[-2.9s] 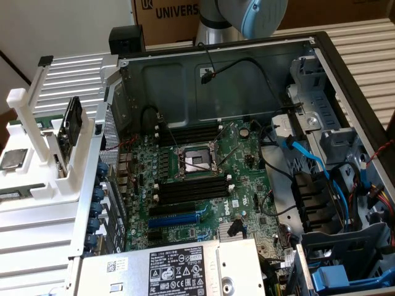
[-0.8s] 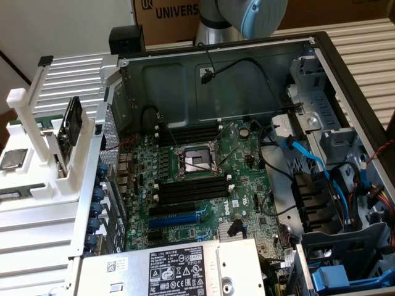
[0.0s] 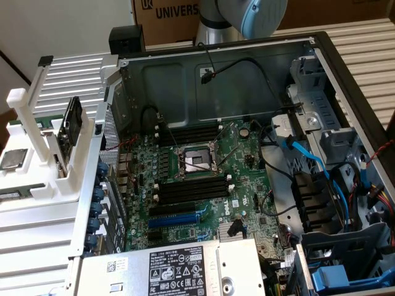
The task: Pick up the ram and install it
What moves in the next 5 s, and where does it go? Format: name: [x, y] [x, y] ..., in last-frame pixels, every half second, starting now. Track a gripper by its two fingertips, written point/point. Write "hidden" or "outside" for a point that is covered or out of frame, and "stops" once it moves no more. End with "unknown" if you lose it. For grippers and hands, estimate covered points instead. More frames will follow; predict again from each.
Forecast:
black robot gripper: outside outside outside outside outside outside outside outside [0, 161]/[4, 146] [1, 168]/[6, 153] [2, 175]/[8, 159]

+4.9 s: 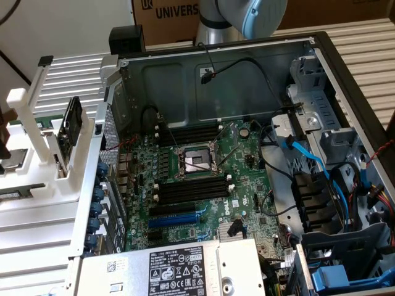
black robot gripper: [2, 173]/[7, 158] [3, 179]/[9, 164] [5, 185]/[11, 169] [8, 190]/[14, 174] [11, 193]/[17, 177] [17, 195]/[21, 179] [18, 196]/[22, 180] [19, 196]/[24, 180] [21, 196]/[25, 180] [21, 197]/[25, 181] [20, 198]/[25, 183]

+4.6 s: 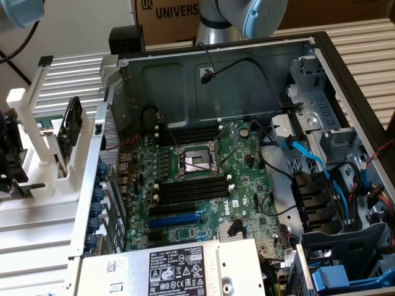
green RAM stick: [7, 193] [7, 193] [7, 193] [7, 193] [7, 193] [7, 193] [7, 192] [6, 190] [6, 188] [3, 181] [0, 170]
black robot gripper: [20, 197]/[25, 182] [20, 198]/[25, 184] [20, 199]/[25, 185] [21, 198]/[24, 186] [22, 196]/[24, 188] [23, 195]/[24, 190] [22, 194]/[23, 190] [22, 192]/[22, 188] [21, 190]/[21, 186] [14, 183]/[15, 179] [7, 171]/[8, 167]

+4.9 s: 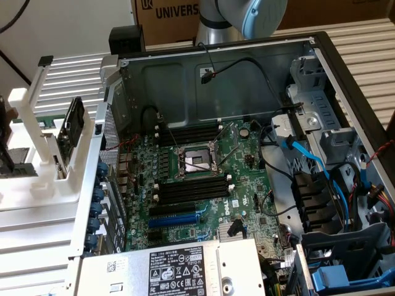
green RAM stick: [0, 173] [0, 157] [0, 143] [0, 139] [0, 128] [0, 116] [0, 109] [0, 102] [3, 95] [18, 89] [33, 82]
black robot gripper: [7, 174]/[9, 170] [3, 157]/[4, 154] [0, 143]/[0, 140] [0, 138]/[0, 135] [0, 128]/[0, 125] [0, 118]/[0, 114] [2, 111]/[2, 107] [3, 104]/[4, 99] [8, 97]/[9, 92] [25, 90]/[25, 85] [41, 83]/[42, 78]

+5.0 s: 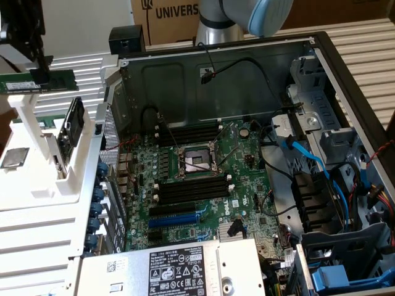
green RAM stick: [33, 82] [47, 79] [62, 75] [75, 73] [89, 70] [104, 68] [118, 66] [133, 65] [148, 63] [152, 63] [156, 63]
black robot gripper: [41, 83]/[42, 78] [56, 79]/[56, 75] [70, 76]/[70, 72] [84, 73]/[85, 69] [98, 70]/[99, 66] [113, 69]/[114, 65] [128, 68]/[128, 63] [143, 66]/[143, 62] [158, 65]/[158, 60] [162, 64]/[162, 60] [166, 65]/[166, 61]

